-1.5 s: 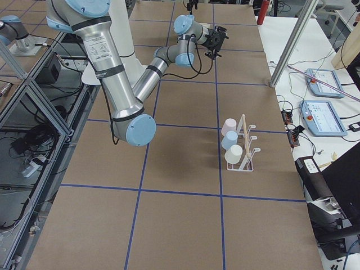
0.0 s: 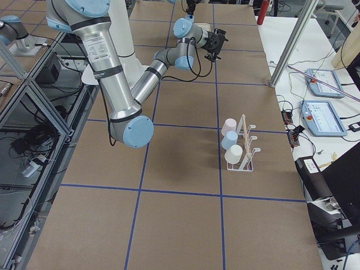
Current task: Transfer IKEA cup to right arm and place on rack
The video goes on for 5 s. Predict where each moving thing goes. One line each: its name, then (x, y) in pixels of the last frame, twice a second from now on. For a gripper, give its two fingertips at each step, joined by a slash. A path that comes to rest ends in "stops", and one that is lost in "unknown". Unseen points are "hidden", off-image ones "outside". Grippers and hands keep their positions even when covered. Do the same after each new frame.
light blue cup: (190, 21) (198, 17) (205, 12) (214, 13) (223, 17) (232, 21) (233, 27) (233, 28) (233, 29) (233, 29) (228, 30)
robot's left gripper: (193, 15)/(191, 17) (194, 15)/(193, 16) (202, 8)/(202, 8) (222, 1)/(222, 1) (231, 5)/(231, 5) (231, 19)/(231, 19) (229, 29)/(229, 29) (229, 31)/(229, 30) (230, 30)/(230, 30) (228, 33)/(228, 33) (224, 33)/(224, 33)
robot's right gripper: (227, 42)/(220, 58) (227, 41)/(220, 58) (227, 41)/(220, 57) (227, 41)/(220, 57) (227, 41)/(220, 58) (227, 40)/(220, 57) (227, 36)/(220, 52) (226, 32)/(220, 48) (222, 29)/(216, 44) stops

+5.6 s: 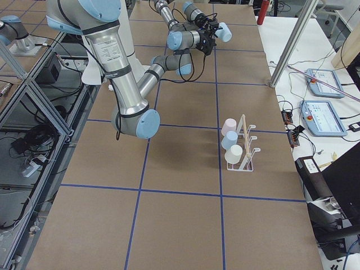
light blue cup: (224, 32) (220, 34) (217, 36) (216, 37) (216, 37) (216, 37) (220, 37) (230, 48) (243, 67) (256, 86) (260, 105)
robot's left gripper: (218, 35)/(219, 35) (214, 36)/(214, 36) (211, 37)/(211, 37) (210, 38)/(210, 38) (209, 39)/(209, 39) (208, 40)/(209, 38) (203, 43)/(213, 32) (203, 42)/(213, 29) (208, 44)/(214, 31) (216, 35)/(219, 25) (220, 24)/(222, 18)
robot's right gripper: (222, 28)/(216, 43) (222, 28)/(216, 44) (222, 29)/(216, 44) (222, 29)/(216, 44) (222, 29)/(216, 44) (222, 30)/(217, 43) (224, 31)/(220, 42) (235, 36)/(231, 47) (250, 52)/(247, 65) (264, 80)/(262, 93) (278, 111)/(277, 122)

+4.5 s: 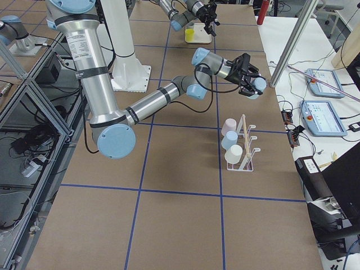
light blue cup: (256, 88) (261, 106) (265, 125) (268, 142) (266, 145) (264, 148) (262, 150) (260, 153) (258, 155) stops
robot's left gripper: (216, 34)/(220, 24) (220, 24)/(222, 18) (219, 23)/(221, 18) (219, 23)/(220, 18) (218, 24)/(220, 18) (218, 24)/(219, 19) (218, 23)/(219, 18) (218, 23)/(219, 18) (218, 23)/(219, 18) (218, 21)/(220, 15) (221, 12)/(221, 9)
robot's right gripper: (265, 83)/(263, 95) (279, 113)/(278, 124) (280, 131)/(280, 143) (277, 136)/(277, 147) (274, 139)/(274, 150) (272, 142)/(272, 152) (269, 144)/(270, 155) (268, 146)/(268, 156) (265, 143)/(266, 157) (270, 136)/(272, 151) (270, 108)/(271, 125)

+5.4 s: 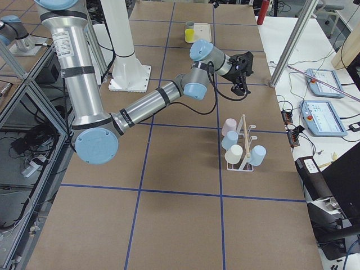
grey cup: (190, 28) (190, 28) (190, 28) (190, 28) (190, 28) (190, 28) (192, 25) (195, 22) (197, 19) (216, 13) (231, 15)
robot's left gripper: (218, 5)/(217, 7) (205, 6)/(201, 11) (201, 8)/(197, 13) (198, 14)/(194, 18) (195, 17)/(192, 21) (195, 18)/(191, 22) (193, 21)/(191, 23) (192, 23)/(192, 23) (198, 16)/(198, 16) (217, 8)/(217, 9) (232, 11)/(232, 11)
robot's right gripper: (252, 74)/(249, 92) (234, 53)/(229, 71) (227, 47)/(221, 65) stops

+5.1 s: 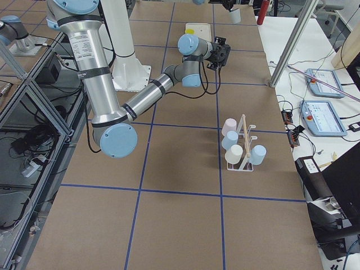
grey cup: (235, 16) (232, 18) (230, 21) (228, 24) (228, 27) (226, 29) (224, 32) (222, 35) (220, 37) (219, 38) (218, 39)
robot's left gripper: (233, 13)/(233, 13) (232, 20)/(233, 20) (225, 25)/(226, 25) (225, 27)/(225, 26) (223, 30)/(223, 30) (221, 33)/(221, 33) (218, 36)/(218, 35) (215, 37)/(215, 37) (213, 39)/(213, 39) stops
robot's right gripper: (226, 47)/(221, 65) (226, 45)/(220, 63) (224, 35)/(218, 52) (223, 31)/(217, 46) stops

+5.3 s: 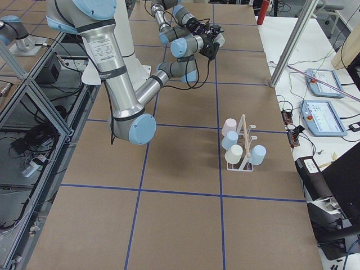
grey cup: (218, 40) (221, 41) (223, 41) (230, 53) (238, 70) (246, 86) (252, 103) (258, 120) (261, 126) stops
robot's left gripper: (211, 41)/(211, 40) (209, 42)/(213, 38) (204, 44)/(215, 31) (206, 44)/(215, 31) (204, 42)/(210, 30) (203, 32)/(206, 25) (204, 24)/(206, 20) stops
robot's right gripper: (223, 31)/(218, 45) (223, 32)/(219, 43) (227, 32)/(223, 44) (237, 43)/(234, 55) (248, 61)/(245, 73) (252, 81)/(250, 91) (255, 101)/(253, 109) (264, 118)/(263, 127) (270, 121)/(270, 131) (269, 124)/(269, 133) (267, 124)/(267, 134)

